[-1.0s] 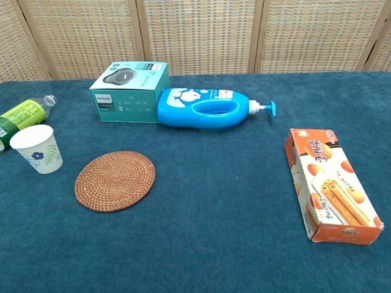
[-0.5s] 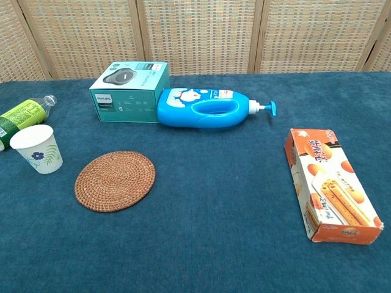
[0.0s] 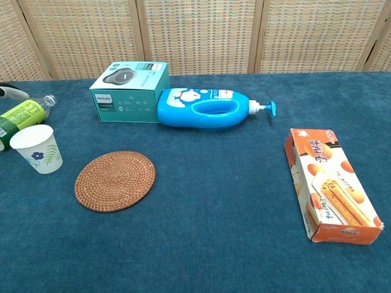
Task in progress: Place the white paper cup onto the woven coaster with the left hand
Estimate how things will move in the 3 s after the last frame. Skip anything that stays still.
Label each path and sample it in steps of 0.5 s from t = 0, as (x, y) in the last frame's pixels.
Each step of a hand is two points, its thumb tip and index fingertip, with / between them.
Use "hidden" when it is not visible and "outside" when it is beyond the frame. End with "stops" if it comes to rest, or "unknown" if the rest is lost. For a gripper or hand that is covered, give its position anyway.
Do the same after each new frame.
white paper cup with flower print: (38, 149) (38, 149) (36, 140) (60, 127) (100, 151) (111, 162) (111, 162)
left robot hand: (0, 156)/(28, 97) (30, 162)/(66, 109) (34, 152)/(61, 118) (58, 140)/(86, 102) (98, 164)/(128, 128) (101, 176)/(142, 129) (66, 145)/(114, 82)

